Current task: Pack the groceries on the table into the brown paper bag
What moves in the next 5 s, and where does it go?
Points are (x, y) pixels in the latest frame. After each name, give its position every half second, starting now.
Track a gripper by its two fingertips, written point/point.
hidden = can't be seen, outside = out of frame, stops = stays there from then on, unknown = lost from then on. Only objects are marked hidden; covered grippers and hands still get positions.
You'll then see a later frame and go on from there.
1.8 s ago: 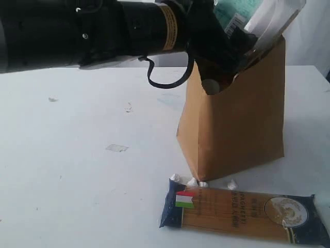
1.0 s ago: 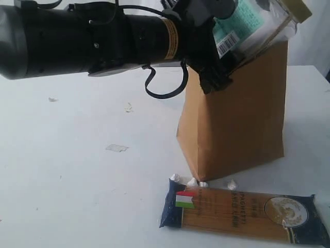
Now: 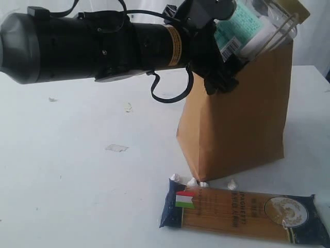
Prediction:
clear jar with gold lid and teal label: (257, 26) (245, 45) stops
robot's left gripper: (231, 8)/(270, 44) (223, 8)/(267, 46) (226, 5)/(269, 46) outside outside outside outside outside stops

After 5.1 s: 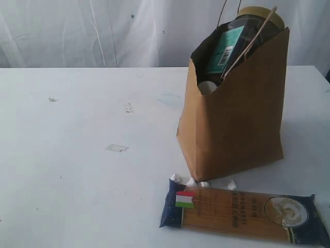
spaghetti packet: (244, 213) (244, 213) (244, 213) (244, 213) (244, 213) (244, 213) (244, 213) (244, 213) (244, 213) (244, 214) (245, 223)
robot's right gripper: outside outside outside outside outside (276, 218)/(276, 218) outside/(206, 196) outside/(198, 199) (181, 246)/(192, 194) (185, 242)/(193, 204) (191, 242)/(194, 224)

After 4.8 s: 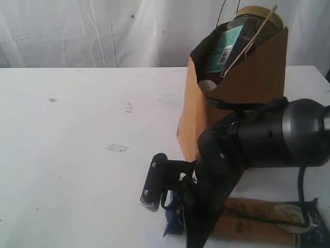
spaghetti packet: (246, 219) (244, 230) (241, 241) (241, 242) (241, 241) (243, 241) (244, 241) (242, 226) (248, 200) (273, 179) (261, 21)
robot's right gripper: (192, 236)/(195, 219) outside/(185, 242) outside/(188, 221) outside/(195, 213) outside/(191, 210) outside/(190, 217) outside/(189, 232) (181, 237)/(190, 214) (214, 176)/(229, 154) (254, 145)/(274, 124) outside

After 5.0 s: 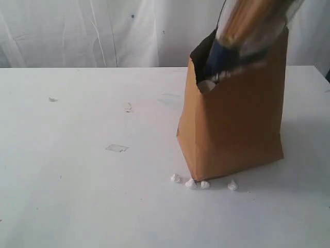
clear jar with gold lid and teal label: (245, 45) (245, 45) (245, 45) (245, 45) (245, 45) (253, 50) (250, 50) stops
spaghetti packet: (260, 10) (234, 8) (193, 6) (215, 5) (220, 6) (240, 23) (247, 19) (246, 20) (238, 30) (235, 43) (241, 57)

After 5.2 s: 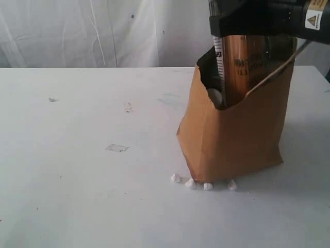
clear jar with gold lid and teal label: (251, 52) (252, 53) (249, 53) (250, 54) (251, 55) (251, 55) (251, 55) (250, 57) (254, 58) stops
spaghetti packet: (244, 62) (246, 65) (240, 67) (241, 70) (244, 71) (246, 71) (256, 71) (278, 71) (284, 71) stops
brown paper bag: (236, 110) (236, 111) (235, 111) (235, 111) (236, 112) (236, 112) (237, 112) (241, 111) stops
robot's right gripper: (221, 2)/outside (219, 5)/outside (207, 16)/(230, 6) (209, 30)/(242, 15) (220, 31)/(256, 15) (217, 14)/outside outside (245, 5)/outside outside outside (311, 162)/(313, 161)

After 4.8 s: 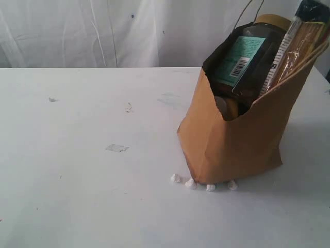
clear jar with gold lid and teal label: (254, 58) (254, 58) (254, 58) (254, 58) (250, 57) (248, 55) stops
spaghetti packet: (284, 71) (284, 71) (284, 71) (284, 71) (281, 69) (280, 67) stops
brown paper bag: (243, 111) (243, 111) (243, 111) (243, 111) (242, 108) (241, 105) stops
small white garlic-like piece: (233, 185) (233, 185) (233, 185) (233, 185) hidden hidden (226, 198) hidden hidden hidden hidden
robot's right gripper: outside (266, 203)/(266, 203) (239, 207)/(260, 190) (231, 209)/(255, 197) (224, 192)/(247, 182) (235, 187)/(236, 187) (229, 207)/(229, 207) (223, 209)/(230, 206) (219, 201)/(239, 191) (223, 205)/(229, 202) (217, 225)/(222, 222)

